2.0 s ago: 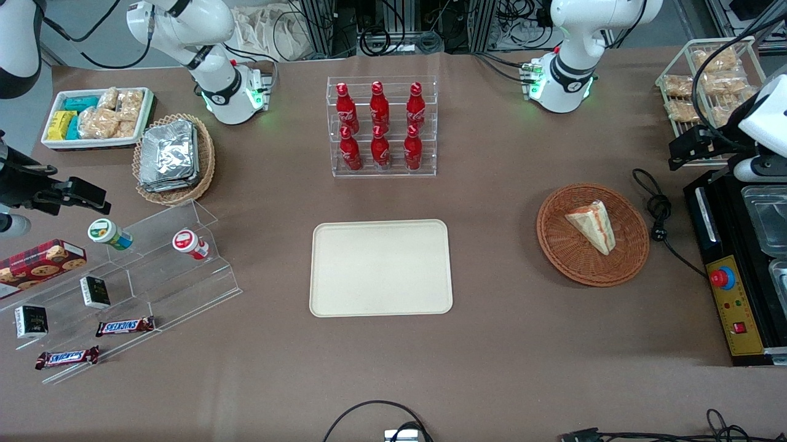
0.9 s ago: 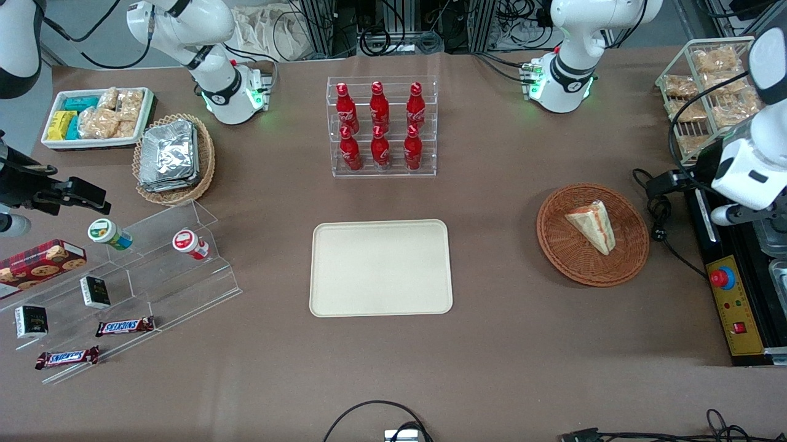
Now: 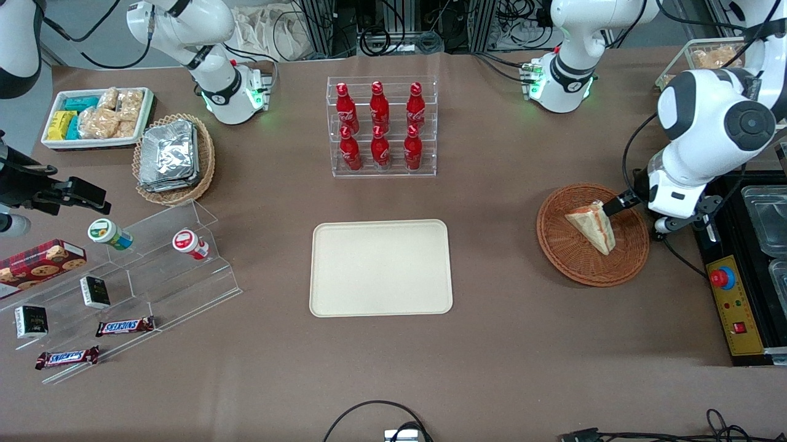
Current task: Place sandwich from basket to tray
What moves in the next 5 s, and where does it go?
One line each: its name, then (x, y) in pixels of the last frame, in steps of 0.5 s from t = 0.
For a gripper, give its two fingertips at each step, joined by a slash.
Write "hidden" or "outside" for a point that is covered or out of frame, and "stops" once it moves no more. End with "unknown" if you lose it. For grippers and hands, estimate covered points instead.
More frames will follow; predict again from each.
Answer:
triangular sandwich: (593, 226) (593, 226) (593, 226) (593, 226) (593, 226) (594, 226) (602, 226) (588, 226) (566, 230) (531, 236) (496, 238)
gripper: (607, 212)/(639, 196) (596, 215)/(624, 199) (590, 216)/(617, 202) (587, 222)/(613, 208) (583, 227)/(608, 213) (587, 225)/(598, 219) (597, 220)/(607, 215) (582, 217)/(594, 215) (563, 215)/(576, 216) (525, 218)/(538, 219) (489, 221)/(502, 222)

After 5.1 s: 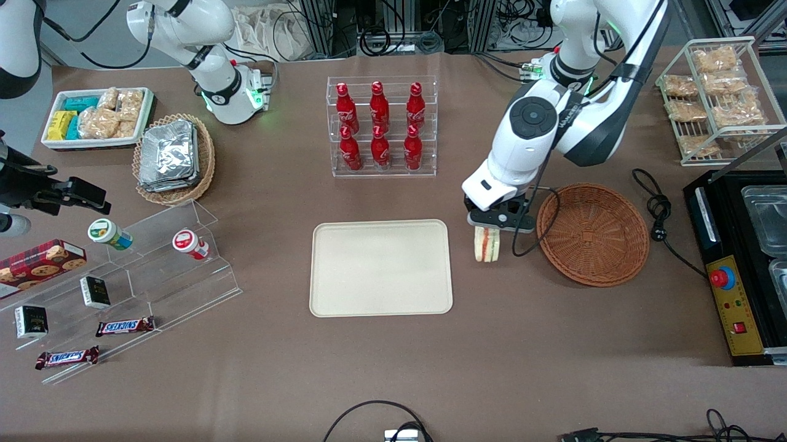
triangular sandwich: (487, 238) (461, 248) (436, 257) (428, 257) stops
gripper: (482, 220)/(495, 222) (455, 225)/(467, 227) (431, 242)/(444, 243) (423, 248)/(434, 250) (418, 249)/(430, 250) (408, 252)/(440, 255) (435, 275)/(474, 271) (527, 284)/(569, 267) (555, 278)/(597, 259) (638, 245)/(687, 232) (691, 179)/(748, 175)

